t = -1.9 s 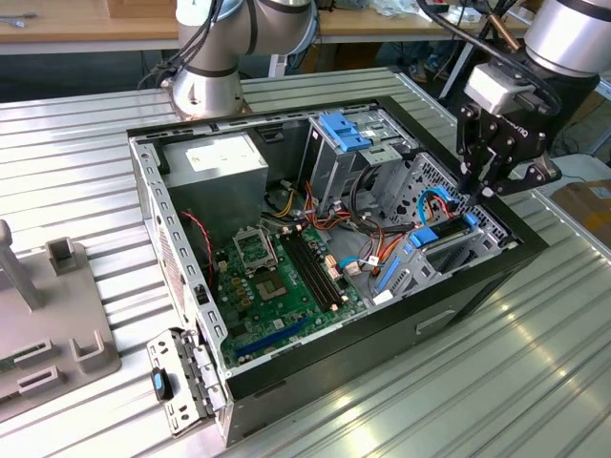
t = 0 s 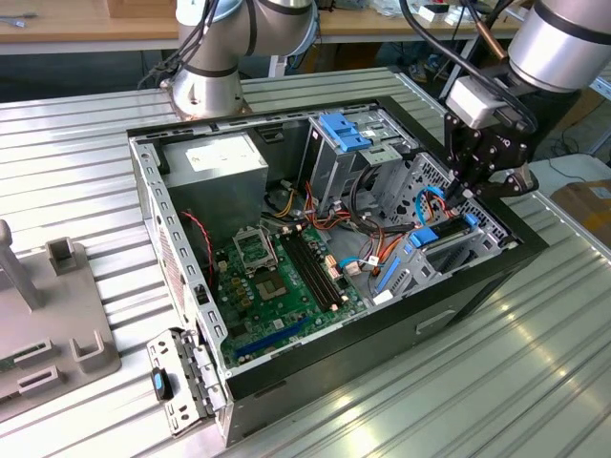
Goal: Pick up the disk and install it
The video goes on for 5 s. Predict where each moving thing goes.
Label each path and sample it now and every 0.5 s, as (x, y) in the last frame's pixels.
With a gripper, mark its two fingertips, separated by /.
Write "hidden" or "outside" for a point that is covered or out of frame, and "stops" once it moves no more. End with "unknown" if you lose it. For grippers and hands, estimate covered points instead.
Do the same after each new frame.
gripper: (455, 197)/(458, 200) (456, 199)/(459, 202) (456, 199)/(459, 202) (455, 202)/(458, 206) (455, 205)/(458, 208) (454, 207)/(457, 210) stops

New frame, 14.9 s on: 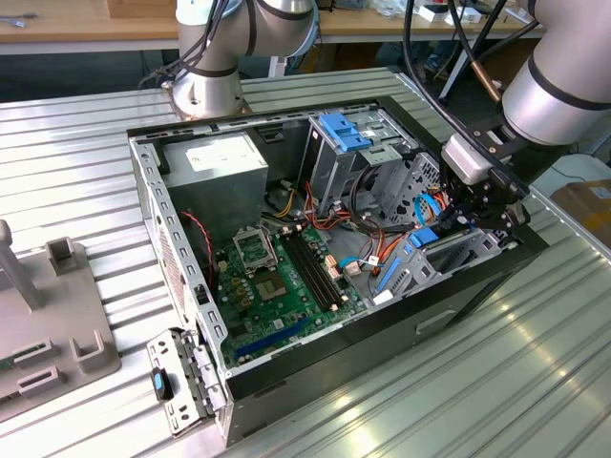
gripper: (450, 218)/(453, 222) (448, 217)/(454, 224) (447, 214)/(456, 226) (453, 206)/(462, 218) (459, 198)/(468, 210) (456, 195)/(466, 207) (453, 192)/(463, 204) (448, 194)/(457, 206) stops

